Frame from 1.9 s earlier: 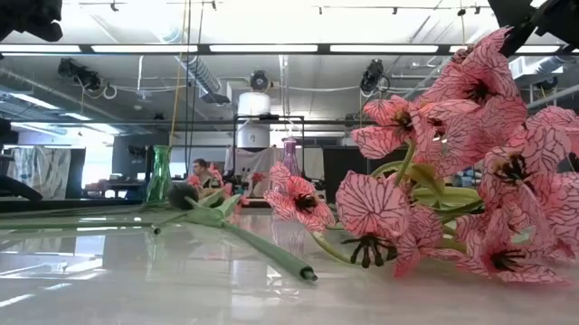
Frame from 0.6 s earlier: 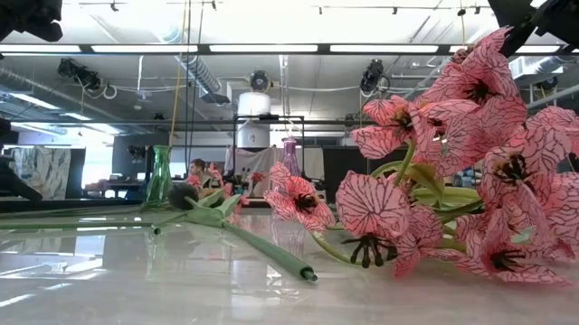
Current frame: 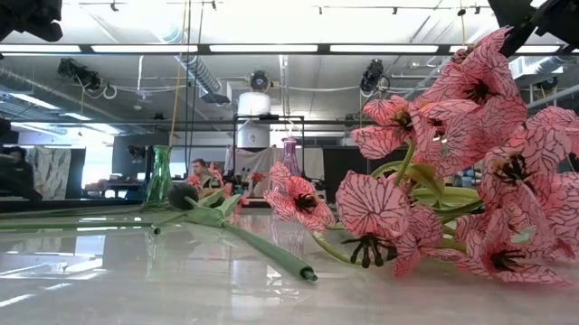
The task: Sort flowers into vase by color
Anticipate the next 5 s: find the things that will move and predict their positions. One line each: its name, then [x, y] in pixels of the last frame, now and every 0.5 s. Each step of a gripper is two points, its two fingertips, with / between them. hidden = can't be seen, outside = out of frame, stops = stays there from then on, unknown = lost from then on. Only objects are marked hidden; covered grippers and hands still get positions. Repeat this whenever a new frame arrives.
robot's right gripper: outside outside outside outside outside outside outside outside outside outside outside/[481, 8]

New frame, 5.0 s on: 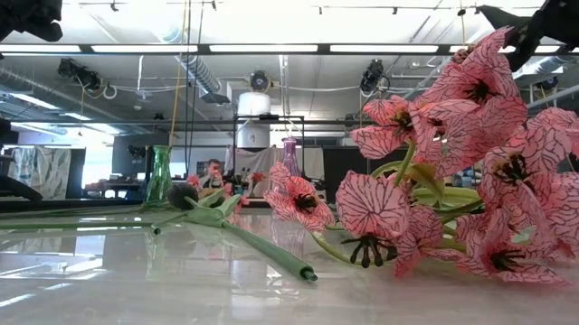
robot's right gripper: outside/[481, 8] outside outside outside outside outside/[358, 8] [372, 52]/[385, 58] [385, 76]/[399, 84] [423, 120]/[435, 124] [423, 151]/[437, 158] [420, 182]/[437, 188]

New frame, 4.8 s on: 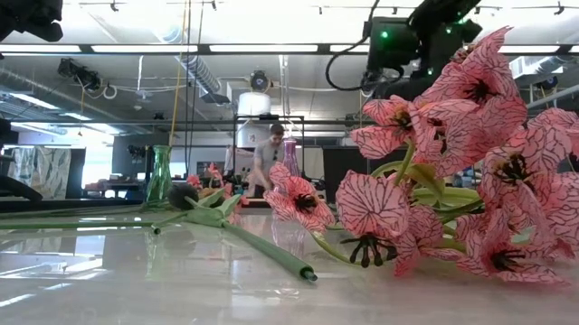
yellow tulip: hidden hidden hidden hidden hidden hidden hidden hidden [339, 136] [326, 82] [313, 27]
robot's right gripper: [422, 169]/[437, 175] [419, 198]/[438, 203] [414, 209]/[434, 214] [418, 212]/[433, 215] [425, 214]/[430, 215] [432, 215]/[433, 216] [410, 208]/[411, 208] [364, 182]/[364, 183] [308, 112]/[308, 113] [301, 40]/[301, 41] [320, 7]/[320, 8]

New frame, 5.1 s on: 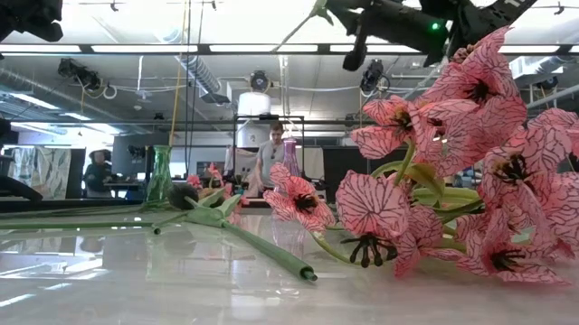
yellow tulip: [310, 16] [302, 16] [294, 18] [273, 27] [252, 32] [246, 32] [245, 31] [244, 29] [242, 28] [235, 29] [225, 30]
robot's left gripper: outside outside outside outside outside outside [149, 33]/outside [158, 17]/outside [208, 10]/outside outside outside
robot's right gripper: [325, 1]/[325, 2] outside outside outside outside outside outside outside outside outside outside

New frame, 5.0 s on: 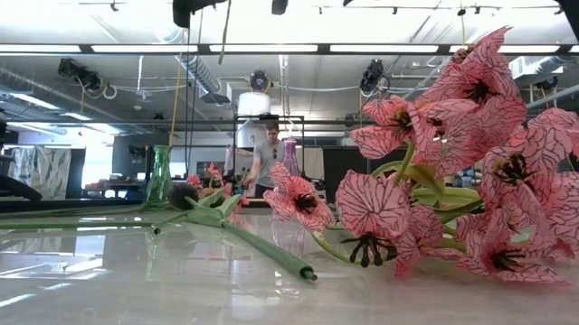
yellow tulip: [225, 30] [225, 29] [227, 32] [227, 34] [213, 32] [190, 31] [178, 42] [181, 49] [183, 61] [186, 74] [186, 72]
robot's left gripper: outside outside outside outside outside [193, 24]/[193, 23] [177, 44]/[178, 44] [185, 52]/[185, 52] [189, 63]/[189, 63] [189, 75]/[189, 75] [190, 65]/[190, 65]

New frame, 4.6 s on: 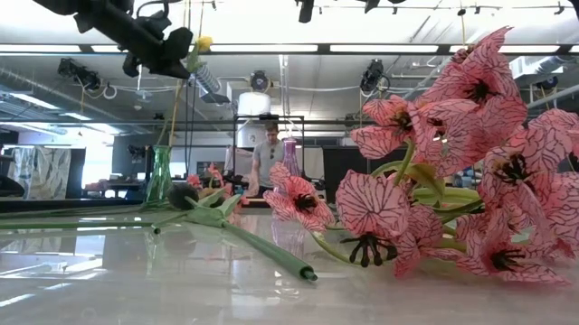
yellow tulip: [186, 77] [186, 71] [185, 71] [185, 76] [185, 73] [183, 70] [181, 67] [181, 68] [182, 65] [184, 71] [182, 85]
robot's left gripper: [189, 76]/[189, 76] [189, 68]/[190, 68] [187, 75]/[188, 75] [187, 76]/[187, 76] [187, 74]/[188, 74] [185, 67]/[186, 67] [182, 68]/[183, 68] [183, 70]/[183, 69] [185, 66]/[186, 66] [187, 75]/[187, 75] [184, 87]/[184, 87]

